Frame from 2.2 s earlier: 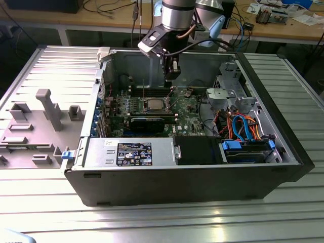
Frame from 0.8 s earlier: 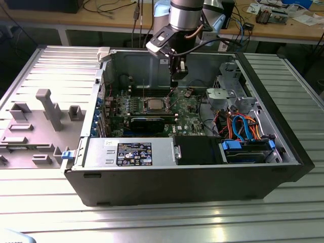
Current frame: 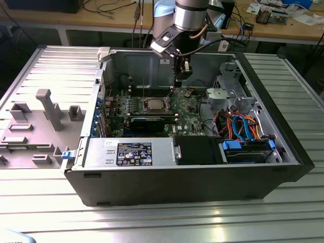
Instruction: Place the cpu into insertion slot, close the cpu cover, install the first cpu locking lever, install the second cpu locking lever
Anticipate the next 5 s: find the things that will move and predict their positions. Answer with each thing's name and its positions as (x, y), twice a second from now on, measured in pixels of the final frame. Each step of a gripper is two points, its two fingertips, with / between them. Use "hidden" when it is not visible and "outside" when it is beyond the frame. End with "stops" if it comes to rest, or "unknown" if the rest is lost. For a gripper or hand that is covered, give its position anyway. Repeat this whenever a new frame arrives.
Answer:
gripper: (176, 87)/(176, 87) (178, 87)/(178, 87) (180, 87)/(179, 87) (181, 87)/(181, 87) (183, 88)/(183, 87) (184, 88)/(184, 87) (186, 88)/(186, 88) (185, 89)/(185, 89) (185, 91)/(185, 91) (185, 92)/(185, 92) (185, 94)/(185, 94)

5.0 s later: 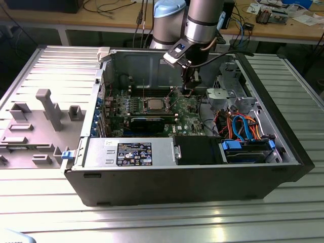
metal CPU socket cover: (174, 98) (173, 98) (172, 98) (172, 97) (171, 97) (170, 97) (169, 97) (168, 97) stops
gripper: (185, 94)/(185, 94) (184, 94)/(184, 94) (181, 94)/(181, 94) (180, 94)/(180, 94) (179, 94)/(179, 94) (178, 94)/(178, 94) (176, 94)/(176, 94) (174, 94)/(174, 94) (172, 94)/(172, 94) stops

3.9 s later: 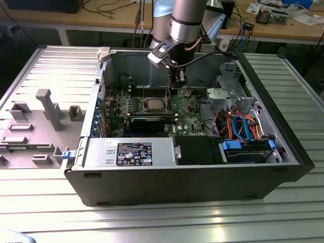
metal CPU socket cover: (167, 97) (166, 97) (165, 97) (165, 97) (164, 97) (163, 97) (162, 98) (161, 98) (160, 99) stops
gripper: (173, 94)/(173, 94) (172, 94)/(172, 94) (170, 94)/(170, 94) (169, 94)/(169, 94) (167, 94)/(167, 94) (165, 94)/(165, 94) (164, 95)/(164, 95) (162, 95)/(162, 95) (161, 95)/(161, 95) (159, 96)/(159, 96) (158, 96)/(158, 96)

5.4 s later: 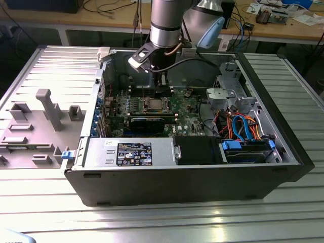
gripper: (157, 97)/(157, 97) (156, 98)/(156, 98) (155, 99)/(154, 99) (152, 100)/(152, 100) (151, 101)/(151, 100) (151, 102)/(151, 102) (150, 103)/(150, 103) (153, 103)/(153, 103) (155, 100)/(155, 99) stops

